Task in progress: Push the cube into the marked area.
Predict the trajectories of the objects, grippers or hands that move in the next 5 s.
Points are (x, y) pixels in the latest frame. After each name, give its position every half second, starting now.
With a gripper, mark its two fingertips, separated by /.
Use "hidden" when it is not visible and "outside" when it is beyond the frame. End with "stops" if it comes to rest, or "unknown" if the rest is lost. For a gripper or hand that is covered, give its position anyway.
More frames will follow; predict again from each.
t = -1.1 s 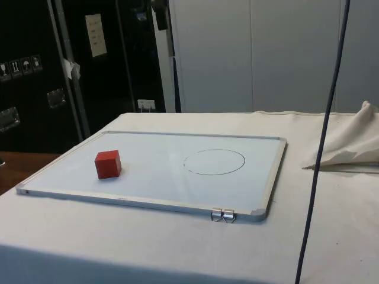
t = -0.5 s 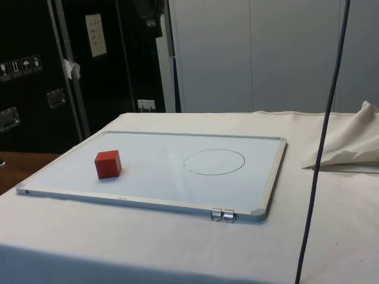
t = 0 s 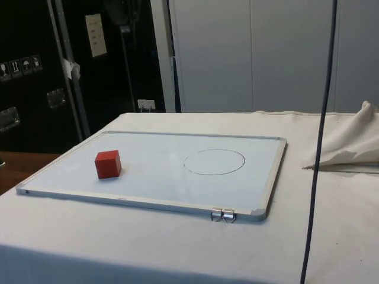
red cube: (108, 164) (108, 164) (108, 164) (108, 164) (108, 164) (108, 164) (108, 164) (108, 164) (111, 164) (123, 164) (134, 164)
robot gripper: (129, 45)/(131, 44) (100, 57)/(102, 56) (74, 76)/(77, 74) (58, 100)/(60, 99) (61, 123)/(63, 122) (71, 143)/(73, 141) (84, 156)/(86, 154) (89, 173)/(91, 171) (95, 161)/(97, 159) (107, 166)/(109, 165) (118, 170)/(120, 168)

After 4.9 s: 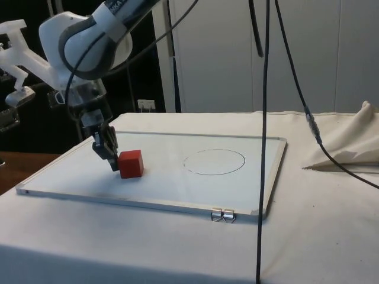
red cube: (131, 164) (145, 163) (159, 161) (174, 160) (192, 157) (206, 155) stops
robot gripper: (115, 170)/(117, 168) (130, 169)/(132, 167) (144, 168)/(146, 166) (159, 167)/(161, 165) (178, 162)/(179, 160) (190, 159)/(192, 157) (186, 152)/(188, 150) (179, 144)/(180, 142) (172, 136)/(173, 135) (164, 130)/(166, 128) (155, 127)/(157, 125)

